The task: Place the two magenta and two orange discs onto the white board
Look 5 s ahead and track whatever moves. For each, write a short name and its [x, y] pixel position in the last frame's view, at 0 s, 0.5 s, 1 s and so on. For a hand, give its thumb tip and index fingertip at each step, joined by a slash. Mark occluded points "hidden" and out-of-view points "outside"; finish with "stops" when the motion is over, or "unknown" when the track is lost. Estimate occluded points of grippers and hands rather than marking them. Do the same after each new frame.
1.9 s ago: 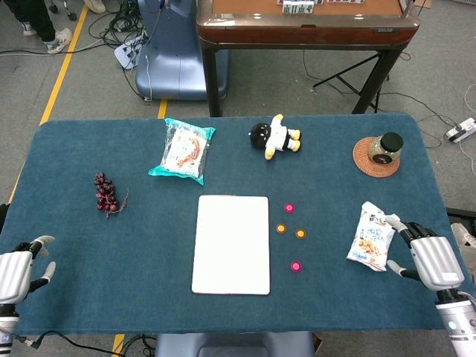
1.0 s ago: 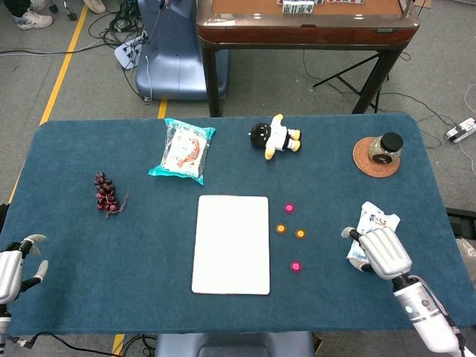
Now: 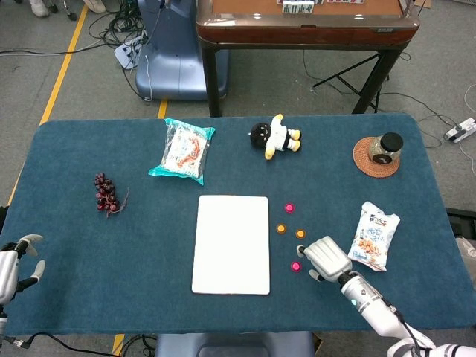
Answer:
magenta disc: [296, 266] [296, 266] [296, 266] [296, 266] [295, 267] [283, 266] [256, 264] [251, 264] stops
right robot hand: [310, 271]/[300, 255] [307, 275]/[296, 258] [302, 275]/[293, 259] [300, 273]/[292, 260] [299, 272]/[292, 260] [286, 272]/[280, 260] [260, 270]/[253, 258] [259, 270]/[246, 253] [274, 236]/[266, 218] [288, 217]/[282, 199] [287, 213]/[284, 199]

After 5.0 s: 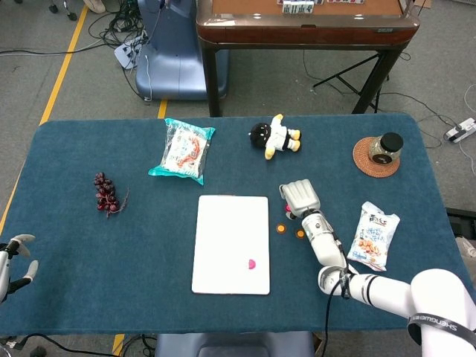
magenta disc: [289, 208] [289, 208] [289, 208] [289, 208] [288, 209] [270, 219] [249, 239] [235, 256] [230, 263] stops
right robot hand: [287, 213]/[284, 199] [287, 214]/[285, 200] [289, 213]/[286, 201] [289, 213]/[286, 201] [287, 215]/[285, 203] [270, 225]/[268, 213] [251, 245]/[246, 234] [238, 262]/[231, 250] [235, 270]/[225, 256] [241, 262]/[227, 245] [272, 241]/[260, 221]

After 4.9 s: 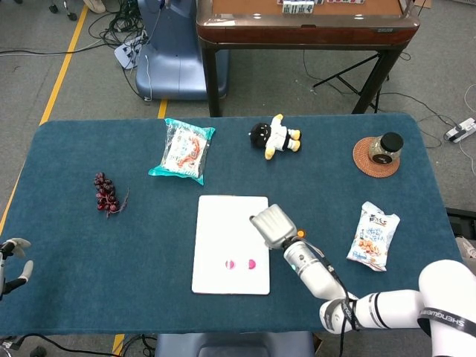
orange disc: [300, 234] hidden [300, 234] [300, 234] [300, 234] [300, 234] [296, 232] [270, 231] [252, 226] stops
right robot hand: [266, 242]/[254, 222] [295, 234]/[286, 216] [300, 238]/[293, 222] [302, 240]/[295, 225] [303, 241]/[295, 226] [302, 240]/[297, 228] [296, 238]/[291, 226] [271, 237]/[266, 225] [254, 232]/[248, 220] [254, 230]/[242, 208] [267, 225]/[257, 206]

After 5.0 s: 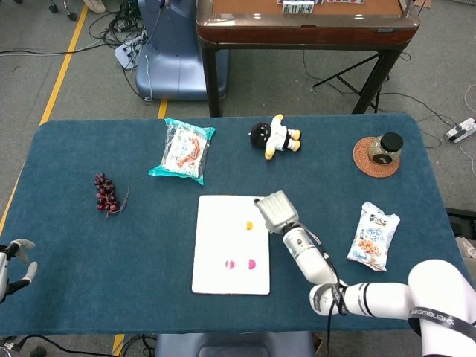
orange disc: hidden [281, 228] [281, 228] [281, 228] [281, 228] [281, 228] [280, 228] [270, 225] [257, 221] hidden [232, 228]
right robot hand: [267, 225]/[257, 206] [283, 231]/[274, 213] [289, 236]/[279, 218] [286, 237]/[277, 219] [284, 236]/[276, 220] [283, 235]/[277, 221] [282, 235]/[276, 222] [272, 231]/[266, 219] [253, 228]/[246, 216] [239, 231]/[231, 218] [237, 233]/[225, 216]

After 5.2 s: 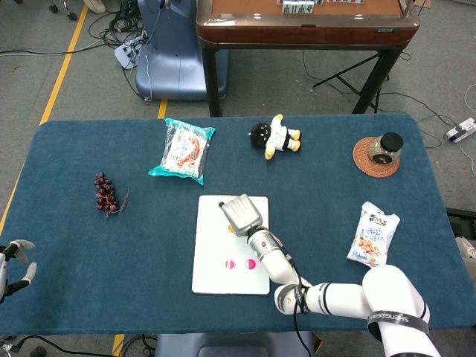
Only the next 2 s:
left robot hand: [35, 263]/[34, 247] [36, 263]/[36, 245] [45, 264]/[45, 242] [51, 265]/[52, 242] [51, 265]/[52, 242]
right robot hand: [237, 233]/[222, 209] [255, 228]/[243, 208] [325, 222]/[317, 199] [373, 241]/[371, 217] [389, 251]/[390, 225]

